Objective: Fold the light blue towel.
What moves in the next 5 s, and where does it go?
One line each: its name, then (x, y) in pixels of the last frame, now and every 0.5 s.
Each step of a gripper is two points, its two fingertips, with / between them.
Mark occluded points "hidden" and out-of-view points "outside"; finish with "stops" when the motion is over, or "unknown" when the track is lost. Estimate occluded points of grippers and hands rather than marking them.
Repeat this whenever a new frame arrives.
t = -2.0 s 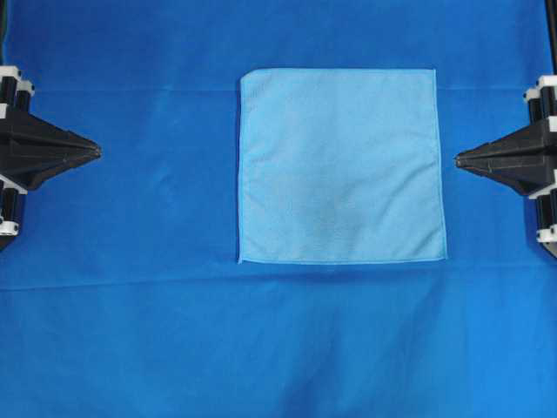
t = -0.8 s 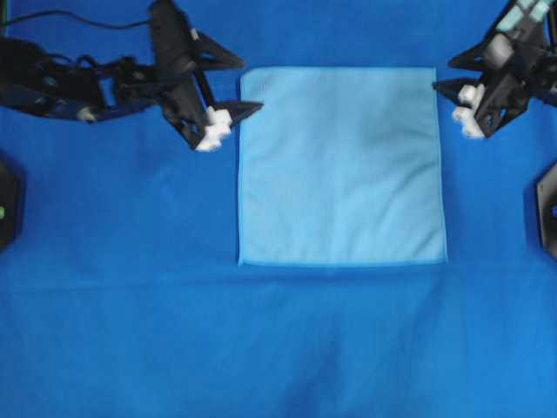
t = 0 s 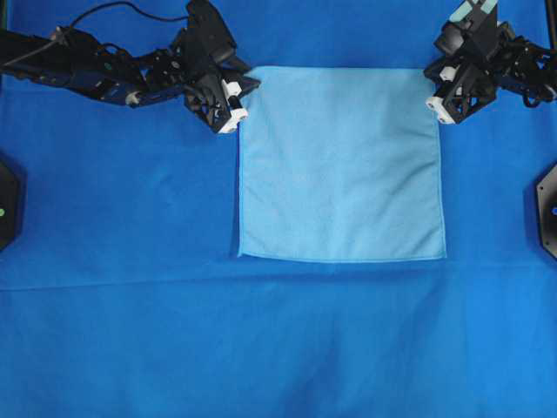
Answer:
light blue towel: (341, 165) (340, 163) (340, 161) (340, 185) (339, 201) (339, 207) stops
robot's left gripper: (253, 72)/(259, 82) (256, 76)/(257, 79) (257, 76)/(259, 79) (251, 137)/(252, 141) (249, 216)/(249, 220) (248, 224)/(248, 228) (249, 215)/(245, 263) (248, 183)/(248, 224) (247, 143)/(253, 182) (248, 148)/(253, 174) (250, 171)/(251, 175)
robot's right gripper: (422, 74)/(432, 62) (424, 70)/(433, 58) (427, 70)/(436, 58) (431, 136)/(438, 123) (435, 215)/(439, 201) (434, 235)/(438, 221) (428, 265)/(441, 219) (432, 210)/(449, 167) (428, 166)/(451, 127) (416, 180)/(436, 143) (421, 170)/(427, 156)

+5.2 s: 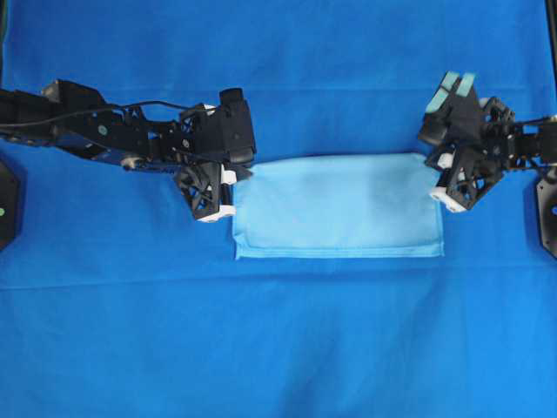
light blue towel: (339, 206) (345, 181) (359, 166) (374, 150) (391, 144) (443, 149) (414, 161) (377, 168) (356, 170) (348, 171) (346, 172)
robot's left gripper: (247, 172)/(248, 176) (246, 154)/(247, 159) (257, 178)/(257, 183) (349, 225)/(349, 231) (388, 229)/(388, 234) (468, 238)/(467, 244) (419, 247)/(419, 252) (338, 252)/(338, 256) (338, 232)/(341, 280) (296, 223)/(297, 275) (228, 141)/(233, 194)
robot's right gripper: (425, 165)/(432, 151) (452, 154)/(459, 138) (449, 125)/(458, 109) (401, 38)/(413, 23) (378, 25)/(389, 9) (455, 27)/(469, 13) (394, 51)/(403, 37) (327, 68)/(334, 53) (308, 90)/(326, 46) (335, 82)/(354, 35) (416, 108)/(434, 57)

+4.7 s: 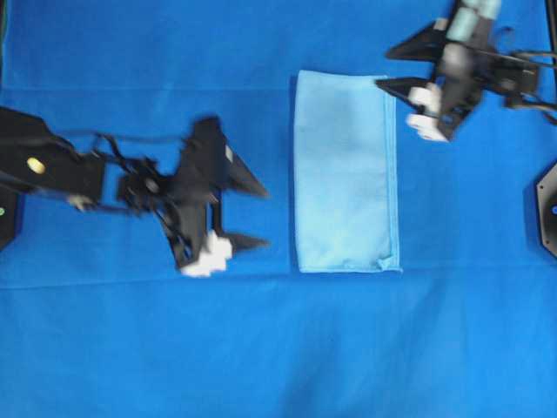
light blue towel: (346, 172) (346, 172) (346, 172) (346, 172) (346, 172) (346, 172) (346, 174) (346, 165) (346, 175) (346, 200) (346, 211)
robot's left gripper: (268, 195)/(269, 249) (204, 125)/(209, 178) (202, 120)/(208, 173) (264, 69)/(279, 117) (288, 49)/(306, 89) (299, 61)/(306, 76) (303, 81)/(304, 85) (304, 59)/(305, 63) (297, 81)/(299, 84) (299, 179)/(300, 183) (298, 246)/(298, 251)
robot's right gripper: (369, 92)/(388, 44) (432, 131)/(446, 80) (430, 134)/(444, 85) (406, 93)/(429, 52) (378, 87)/(400, 50) (381, 86)/(397, 60) (381, 89)/(387, 78) (386, 72)/(394, 59) (387, 89)/(393, 76) (394, 175)/(398, 160) (395, 231)/(399, 216)

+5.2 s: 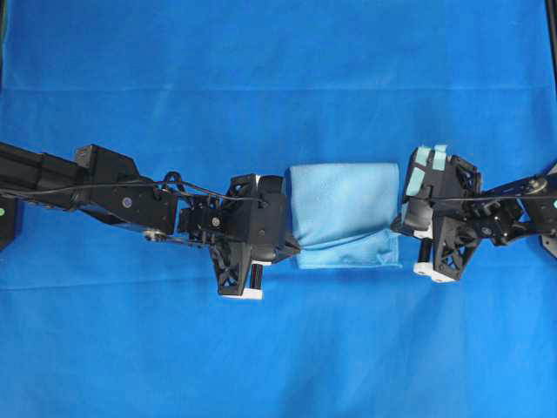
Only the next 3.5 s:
robot's left gripper: (298, 247)/(298, 251) (301, 234)/(299, 259) (295, 228)/(290, 266) (230, 180)/(226, 220) (130, 147)/(128, 189) (98, 153)/(96, 193) stops
robot's right gripper: (393, 232)/(397, 217) (388, 247)/(397, 209) (392, 246)/(403, 199) (446, 190)/(458, 135) (474, 184)/(485, 131) (474, 178)/(485, 126) (474, 173)/(486, 121) (471, 154)/(487, 104)

